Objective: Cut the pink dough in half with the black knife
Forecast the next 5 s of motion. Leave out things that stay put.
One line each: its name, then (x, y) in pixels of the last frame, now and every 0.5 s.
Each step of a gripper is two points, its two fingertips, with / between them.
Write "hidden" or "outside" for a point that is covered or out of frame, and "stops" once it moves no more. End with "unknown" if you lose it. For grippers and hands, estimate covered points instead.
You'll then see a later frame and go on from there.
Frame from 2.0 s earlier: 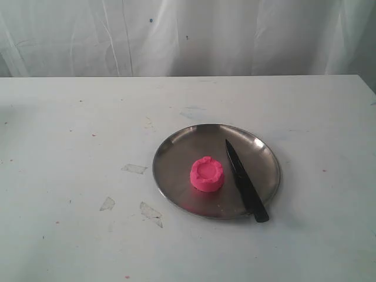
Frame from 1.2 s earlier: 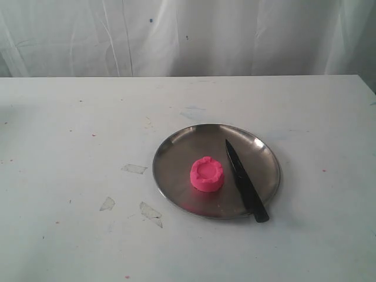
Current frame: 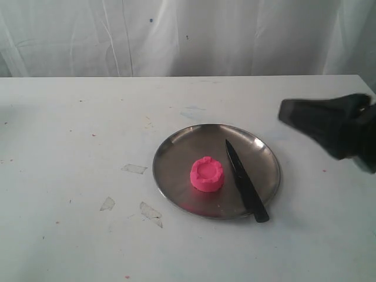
black knife: (246, 181) (246, 181) (246, 181) (246, 181) (246, 181) (246, 181) (246, 181) (239, 182) (237, 183) (237, 182) (241, 170)
robot's right gripper: (279, 107)/(279, 107) (231, 119)/(231, 119) (287, 55)/(287, 55) (261, 135)/(262, 136) (249, 167)/(266, 170) (237, 178)/(256, 183) (230, 182)/(248, 188) (225, 186)/(242, 193) (230, 189)/(240, 193) (233, 190)/(240, 193) (237, 182)/(244, 185)

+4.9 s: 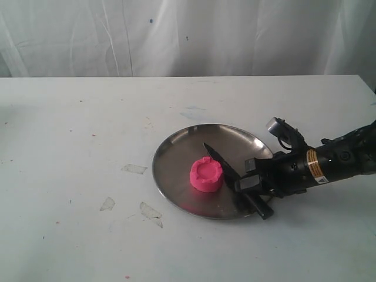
black knife: (237, 181) (257, 127) (242, 133) (241, 144) (234, 157) (227, 167) (224, 173) (223, 175) (222, 170) (220, 165) (214, 164)
robot's right gripper: (234, 188)/(240, 190) (252, 135)/(260, 135) (259, 154)/(266, 146) (265, 166)/(272, 156) (256, 184)/(262, 174) (257, 189)/(264, 178) (251, 197)/(258, 187) (250, 201)/(256, 191) (250, 196)/(256, 186) (248, 188)/(253, 178) (242, 188)/(248, 179)

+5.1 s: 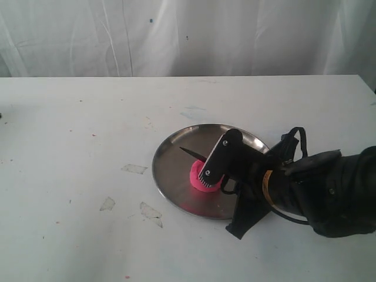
robot's left gripper: outside (92, 113)/(94, 113) (144, 125)/(145, 125) (165, 123)/(166, 123) (178, 126)/(179, 125) (189, 133)/(190, 132) (191, 138)/(192, 137) (193, 148)/(195, 147) (192, 151)/(194, 150) (198, 141)/(199, 140) (195, 147)/(196, 146)
robot's right gripper: (241, 186)/(246, 177) (236, 184)/(242, 175) (236, 183)/(242, 175) (236, 185)/(243, 177) (234, 193)/(241, 185) (234, 193)/(241, 185) (234, 193)/(240, 185) (234, 193)/(240, 185) (234, 193)/(240, 185) (234, 193)/(240, 185) (235, 197)/(241, 189)

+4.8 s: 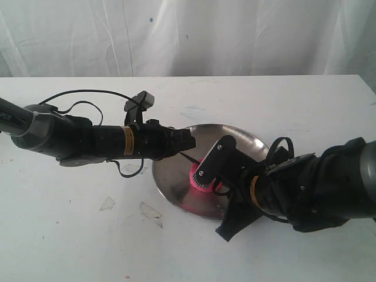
robot's left gripper: (196, 145)/(197, 145) (194, 148)/(196, 148) (188, 151)/(190, 150) (190, 152)/(191, 151) (193, 132)/(194, 131) (189, 144)/(190, 144) (190, 152)/(192, 152) (193, 155)/(194, 154) stops

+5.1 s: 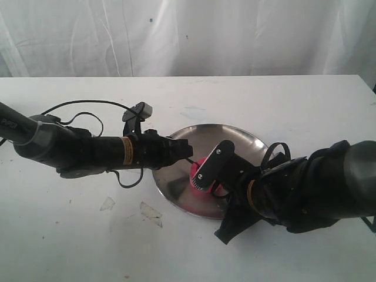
black knife: (210, 173) (210, 173) (210, 175) (209, 176) (209, 177) (209, 176) (211, 176) (210, 176) (209, 177) (204, 180) (207, 182)
robot's left gripper: (193, 157)/(195, 156) (194, 160)/(195, 159) (194, 161)/(196, 160) (195, 164)/(196, 164) (194, 164)/(196, 164) (192, 160)/(193, 159) (189, 149)/(191, 149) (172, 132)/(174, 132) (172, 135)/(174, 134) stops
robot's right gripper: (236, 202)/(241, 194) (235, 201)/(241, 194) (235, 201)/(241, 194) (236, 205)/(242, 198) (235, 204)/(241, 197) (236, 204)/(242, 197) (238, 203)/(243, 196) (235, 205)/(241, 198) (233, 207)/(238, 200) (228, 210)/(234, 202) (233, 209)/(239, 201)

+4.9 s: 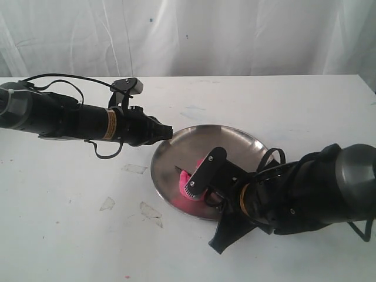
black knife: (204, 183) (216, 175) (222, 171) (224, 178) (225, 184) (224, 185) (221, 180) (219, 182) (218, 185) stops
pink dough: (201, 179) (203, 179) (208, 176) stops
robot's left gripper: (173, 136)/(174, 136) (174, 136)/(175, 136) (175, 136)/(176, 136) (179, 136)/(180, 136) (174, 119)/(176, 119) (164, 102)/(165, 102) (156, 117)/(158, 117) stops
robot's right gripper: (231, 210)/(236, 203) (243, 202)/(249, 194) (245, 199)/(251, 192) (233, 205)/(240, 198) (229, 203)/(236, 198) (226, 198)/(233, 194) (223, 191)/(231, 188) (217, 190)/(225, 187) (215, 198)/(222, 196) (217, 200)/(228, 196) (213, 195)/(230, 188)

